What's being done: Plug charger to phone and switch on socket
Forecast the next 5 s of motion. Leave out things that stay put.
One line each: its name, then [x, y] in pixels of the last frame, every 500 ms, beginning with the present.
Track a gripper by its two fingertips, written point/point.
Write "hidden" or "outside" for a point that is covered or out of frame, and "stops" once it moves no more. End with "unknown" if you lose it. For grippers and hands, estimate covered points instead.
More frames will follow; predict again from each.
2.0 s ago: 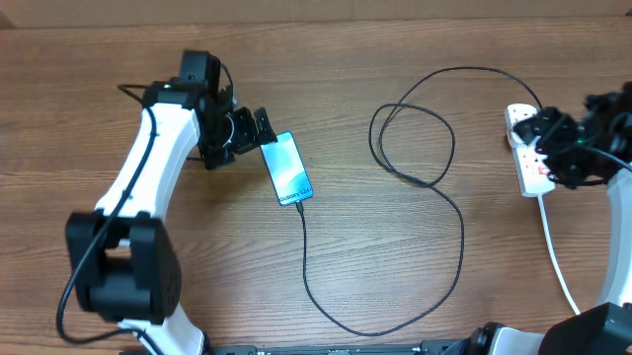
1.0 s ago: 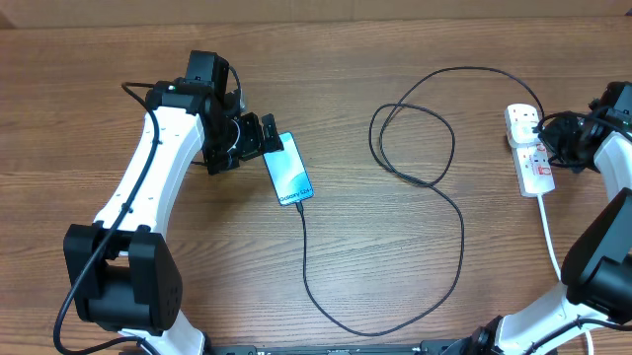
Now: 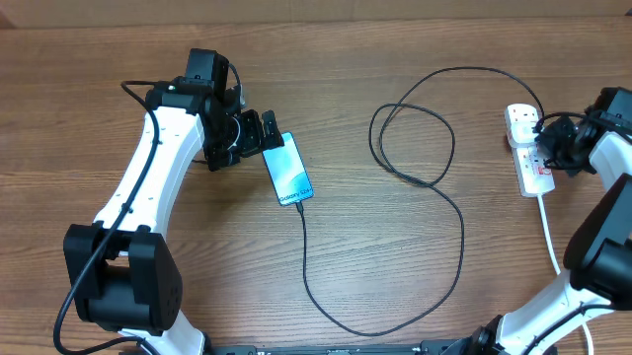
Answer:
robot's left gripper: [239, 157]/[281, 141] [239, 157]/[281, 140] [239, 156]/[281, 140] [240, 155]/[281, 138] [240, 154]/[281, 138] [240, 154]/[281, 137] [240, 153]/[281, 136] [240, 152]/[281, 135] [240, 152]/[281, 135] [239, 156]/[281, 140] [237, 170]/[280, 155]
robot's right gripper: [543, 146]/[543, 146] [540, 147]/[540, 147] [539, 147]/[539, 147] [540, 148]/[540, 148] [548, 141]/[548, 141] [549, 141]/[549, 141] [544, 145]/[544, 145] [543, 145]/[543, 145] [539, 148]/[539, 148] [525, 156]/[525, 156] [522, 121]/[522, 121]

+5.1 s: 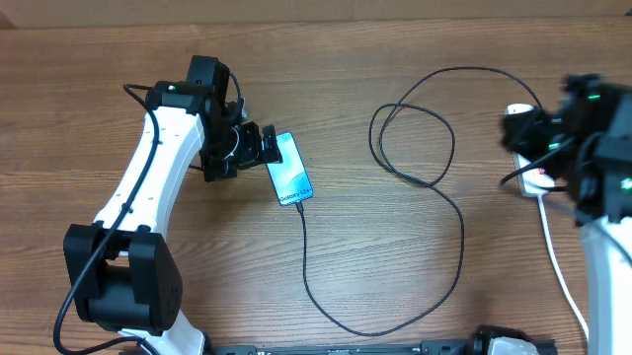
robot's left gripper: [236, 173]/[279, 159] [237, 189]/[278, 180] [226, 224]/[271, 226] [216, 249]/[265, 260] [214, 249]/[263, 258] [211, 255]/[261, 263] [188, 227]/[243, 241] [177, 200]/[232, 211] [155, 196]/[208, 198] [168, 211]/[215, 205] [168, 211]/[215, 206]
robot's right gripper: [492, 123]/[492, 123] [386, 185]/[386, 185] [361, 222]/[405, 221] [350, 217]/[394, 214] stops

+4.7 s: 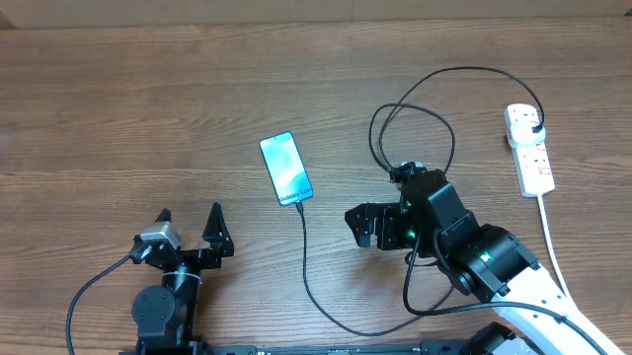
robot's right gripper: [350, 217]/[395, 213] [350, 217]/[395, 213] [364, 206]/[412, 203] [430, 175]/[480, 177] [440, 199]/[486, 200] [458, 204]/[507, 209] [453, 199]/[501, 200] [459, 193]/[508, 193] [454, 197]/[503, 197] stops

